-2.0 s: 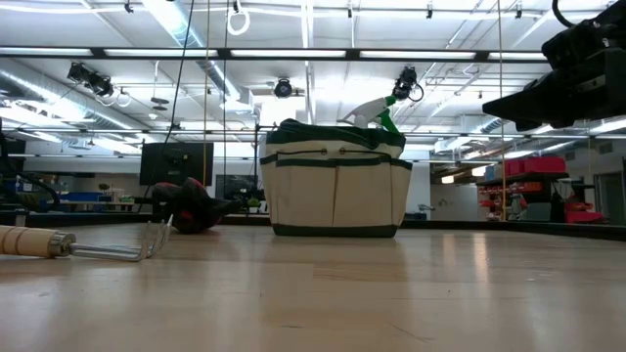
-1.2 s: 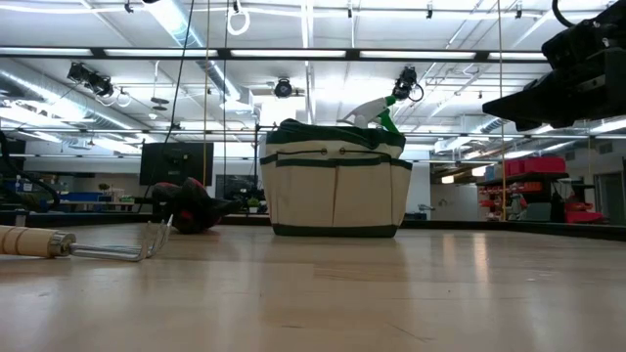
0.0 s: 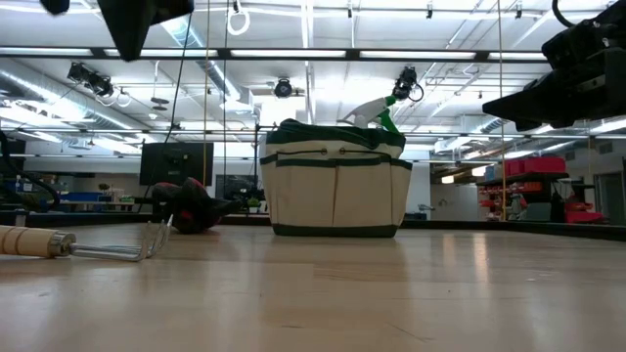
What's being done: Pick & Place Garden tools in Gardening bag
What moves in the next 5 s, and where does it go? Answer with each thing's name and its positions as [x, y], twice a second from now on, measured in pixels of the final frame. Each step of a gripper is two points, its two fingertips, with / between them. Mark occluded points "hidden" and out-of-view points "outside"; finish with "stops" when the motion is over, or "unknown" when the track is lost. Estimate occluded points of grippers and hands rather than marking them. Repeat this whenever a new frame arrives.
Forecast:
hand rake with wooden handle: [72, 242] [72, 242] [72, 242] [72, 242] [72, 242] [72, 242] [70, 243] [65, 242] [85, 193] [138, 137] [195, 112]
robot's left gripper: [133, 59]/[63, 14] [120, 118]/[45, 94] [62, 201]/outside [15, 243]/outside [15, 245]/outside [1, 246]/outside outside outside [18, 200]/outside [101, 145]/[82, 137] [192, 136]/[183, 131]

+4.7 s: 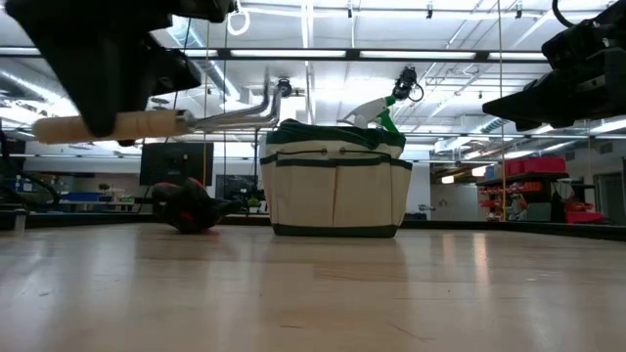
hand rake with wooden handle: [161, 120] [217, 106] [272, 92] [328, 78] [335, 85] [331, 91] [319, 71] [310, 30] [309, 26] [307, 42] [305, 53]
robot's left gripper: [128, 139]/[112, 132] [218, 128]/[211, 124] [272, 95]/[269, 91] [305, 95]/[303, 92] [317, 105]/[316, 102] [314, 105]/[313, 101] [295, 98]/[295, 95] [295, 36]/[295, 32] [298, 28]/[299, 24] [298, 52]/[299, 48] [299, 69]/[300, 65]

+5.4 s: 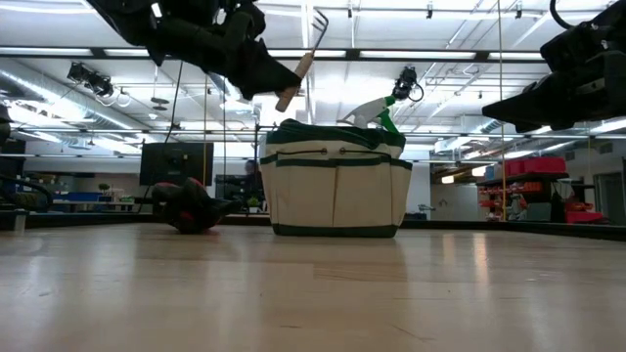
hand rake with wooden handle: [304, 62] [315, 85] [314, 91] [311, 99] [309, 106] hidden hidden hidden hidden hidden hidden
robot's left gripper: [299, 84]/[299, 81] [307, 106]/[307, 103] [303, 114]/[303, 111] [300, 121]/[300, 119] [296, 127]/[296, 125] [293, 132]/[295, 129] [295, 127]/[298, 124] [292, 109]/[293, 104] [282, 102]/[282, 96] [251, 79]/[250, 73] [229, 96]/[223, 91]

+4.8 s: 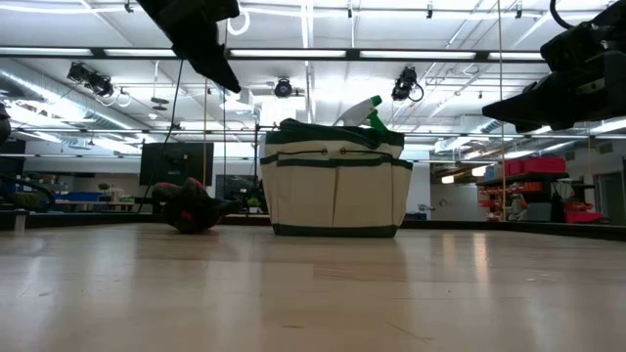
robot's left gripper: [238, 89]/[235, 84] [209, 125]/[199, 124] [195, 144]/[182, 148] [192, 141]/[165, 147] [197, 143]/[167, 155] [209, 175]/[179, 188] [214, 187]/[185, 200] [224, 171]/[197, 185] [198, 166]/[163, 178] [179, 171]/[130, 181] [187, 174]/[136, 183]

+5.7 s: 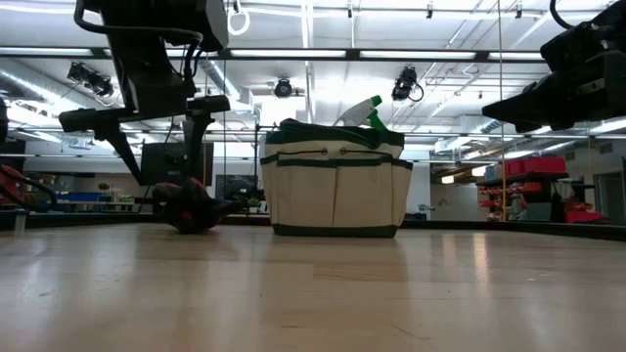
red and black gardening gloves: [194, 206] [194, 206] [194, 206] [194, 206] [194, 206] [195, 207] [197, 207] [200, 207] [204, 205] [208, 199] [214, 162]
robot's left gripper: [193, 171]/[142, 183] [207, 171]/[147, 184] [203, 185]/[141, 197] [207, 190]/[146, 202] [208, 203]/[153, 212] [202, 204]/[162, 211] [199, 205]/[172, 210] [201, 204]/[185, 208] [194, 208]/[189, 209] [202, 199]/[199, 200] [221, 146]/[218, 147]

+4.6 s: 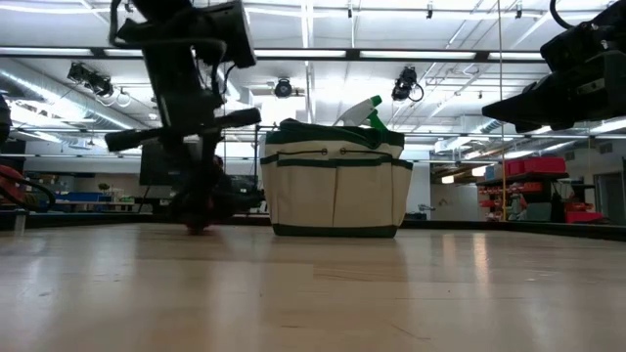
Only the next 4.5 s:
red and black gardening gloves: [208, 198] [213, 154] [209, 114] [229, 76] [267, 40] [297, 27] [301, 28] [280, 38] [257, 46] [234, 75]
robot's left gripper: [208, 191]/[205, 192] [226, 132]/[223, 133] [219, 96]/[217, 96] [241, 54]/[238, 54] [280, 4]/[279, 5] outside outside [293, 4]/[292, 3] [271, 19]/[270, 18] [252, 53]/[251, 52]

